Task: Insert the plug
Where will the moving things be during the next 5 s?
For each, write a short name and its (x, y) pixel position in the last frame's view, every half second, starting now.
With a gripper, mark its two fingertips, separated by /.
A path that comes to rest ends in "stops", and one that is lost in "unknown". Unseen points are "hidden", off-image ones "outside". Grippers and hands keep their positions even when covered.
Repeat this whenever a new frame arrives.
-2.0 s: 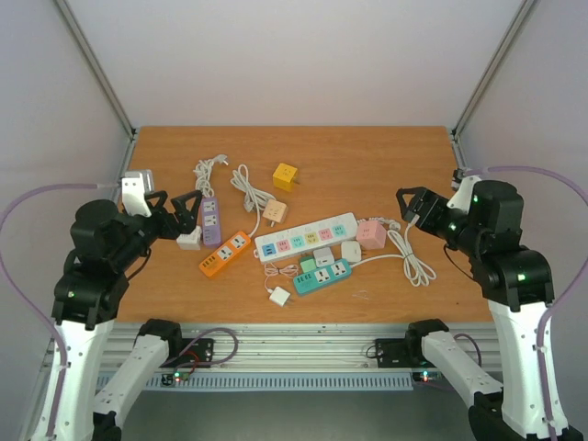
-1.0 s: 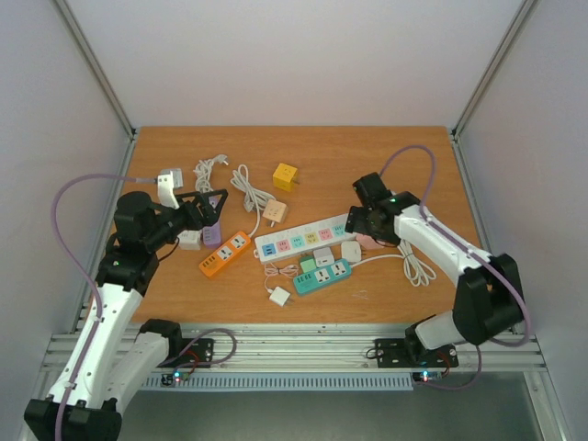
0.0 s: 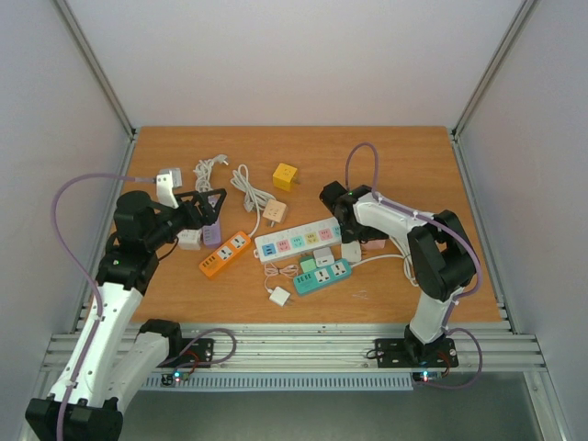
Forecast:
pink cube socket: (373, 235) (374, 232) (370, 225) (332, 208) (293, 208) (288, 206) (283, 202) (278, 200) (281, 200) (291, 200) (339, 212)
robot's left gripper: (198, 192)/(224, 191) (195, 191)/(221, 190) (195, 192)/(222, 190) (205, 198)/(225, 189) (253, 205)/(260, 193) (264, 203)/(271, 199) (272, 201)/(274, 197) (273, 194)/(272, 189) (272, 195)/(274, 190) (258, 198)/(272, 190) (226, 200)/(254, 201)
robot's right gripper: (356, 241)/(381, 228) (360, 240)/(379, 230) (360, 226)/(382, 223) (325, 209)/(341, 207) (294, 210)/(303, 208) (289, 209)/(295, 202) (287, 210)/(288, 201) (282, 204)/(283, 196) (281, 206)/(285, 199) (291, 206)/(300, 197) (333, 218)/(350, 208)

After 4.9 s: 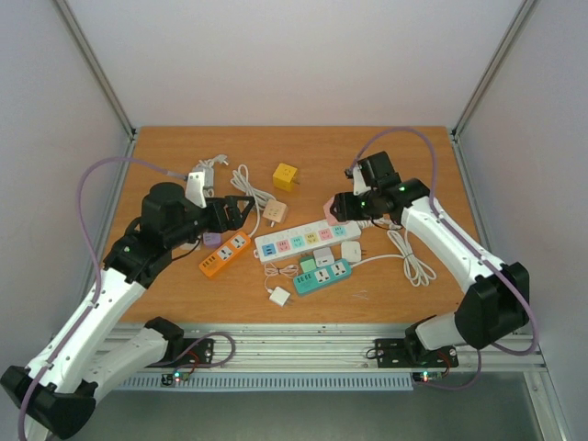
pink cube socket: (338, 210) (348, 222) (345, 220) (344, 222) (345, 224) (347, 221) (350, 217) (354, 212) (358, 208) (362, 207) (363, 207)
long white power strip: (307, 238) (307, 238) (307, 238) (307, 238) (309, 238) (312, 234) (318, 228) (322, 222) (327, 215) stops
beige cube socket: (275, 211) (275, 211) (275, 211) (275, 211) (275, 211) (275, 211) (274, 208) (272, 200) (273, 194) stops
robot's left gripper: (226, 199)/(254, 200) (221, 198)/(251, 204) (219, 197)/(250, 204) (219, 197)/(249, 203) (219, 197)/(249, 203) (218, 196)/(248, 202) (218, 198)/(248, 203) (217, 198)/(248, 203) (217, 198)/(248, 203) (217, 198)/(248, 203) (212, 196)/(243, 202)
robot's right gripper: (331, 215)/(348, 205) (339, 226)/(355, 214) (335, 227)/(351, 215) (334, 225)/(349, 214) (334, 229)/(350, 218) (332, 231)/(348, 219) (345, 221)/(361, 211) (345, 217)/(363, 208) (352, 211)/(370, 204) (352, 219)/(379, 208) (319, 231)/(342, 214)

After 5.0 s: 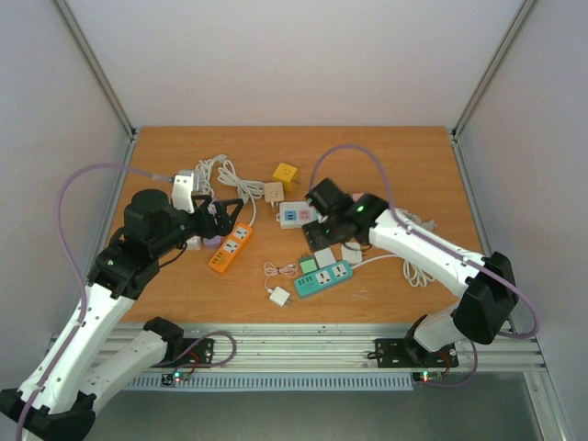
white charger with pink cable: (279, 296) (279, 296) (279, 296) (279, 296) hidden (307, 197) (303, 200) (296, 203) (297, 206) (302, 213) (304, 221)
robot's left gripper: (211, 196)/(241, 202) (200, 200)/(230, 203) (189, 205)/(220, 207) (186, 207)/(218, 209) (195, 207)/(225, 209) (234, 204)/(256, 209) (282, 207)/(298, 216) (292, 208)/(304, 214) (297, 207)/(301, 211) (308, 216)/(311, 225) (310, 224)/(311, 234)
robot's right gripper: (310, 244)/(329, 225) (285, 302)/(294, 279) (274, 305)/(280, 288) (272, 304)/(277, 290) (264, 277)/(271, 263) (295, 201)/(310, 196) (300, 196)/(315, 198) (290, 201)/(304, 203) (286, 205)/(304, 208) (299, 220)/(317, 218) (302, 229)/(317, 226)

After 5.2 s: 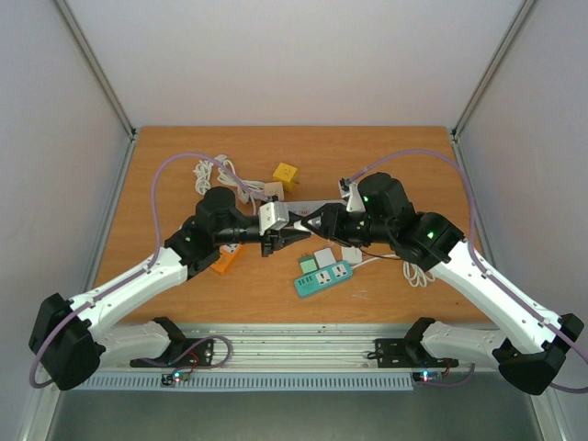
robot's left gripper: (309, 222)/(311, 233) (270, 189)/(296, 215) (226, 188)/(260, 203) (230, 197)/(263, 217) stops
robot's right gripper: (303, 227)/(314, 225) (316, 217)/(329, 213) (330, 187)/(344, 181) (366, 193)/(379, 187) (361, 198)/(373, 191) (360, 196)/(373, 189) (359, 198)/(372, 191) (359, 199)/(371, 192) (358, 201)/(371, 195) (358, 201)/(372, 195) (355, 207)/(384, 198)

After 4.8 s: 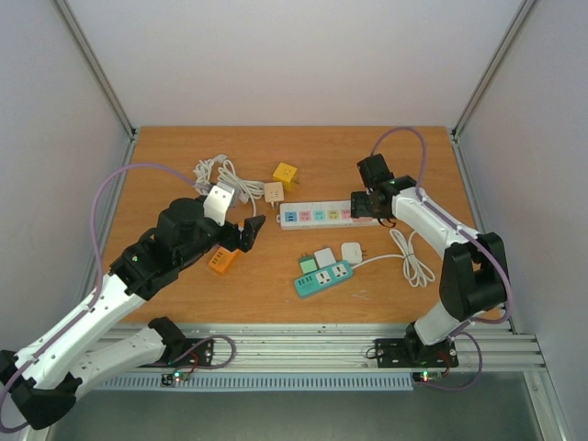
beige cube socket: (274, 192) (274, 192) hidden hidden hidden hidden hidden (283, 168) (281, 178) (278, 180) (282, 185)
robot's left gripper: (231, 199)/(264, 218) (217, 198)/(253, 210) (191, 196)/(230, 203) (190, 195)/(229, 202) (191, 194)/(230, 201) (193, 195)/(232, 202) (212, 196)/(248, 207) (241, 193)/(270, 204) (267, 190)/(288, 197) (274, 186)/(289, 192) (278, 191)/(291, 198)
robot's right gripper: (356, 213)/(381, 204) (330, 204)/(360, 192) (269, 198)/(296, 188) (258, 201)/(284, 192) (261, 198)/(279, 193) (261, 201)/(279, 195) (262, 183)/(282, 178) (277, 184)/(295, 185) (273, 187)/(289, 191) (272, 188)/(286, 193) (278, 189)/(302, 188)

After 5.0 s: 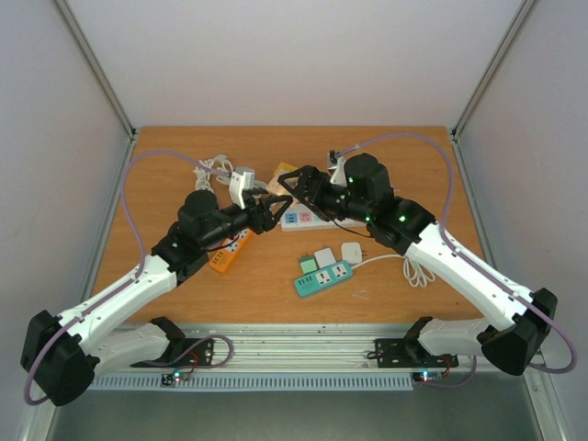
beige cube socket: (282, 185) (289, 192) (295, 210) (295, 213) (296, 216) (321, 203) (331, 205) (335, 206) stops
robot's left gripper: (278, 191)/(291, 198) (281, 193)/(290, 201) (289, 210)/(290, 221) (290, 217)/(287, 231) (286, 206)/(288, 224) (219, 187)/(250, 202) (194, 192)/(230, 206) stops
robot's right gripper: (276, 189)/(299, 190) (300, 210)/(321, 186) (308, 236)/(319, 201) (297, 237)/(299, 208) (295, 228)/(299, 208) (311, 207)/(330, 194) (319, 206)/(339, 195) (327, 209)/(346, 200) (325, 213)/(343, 205) stops

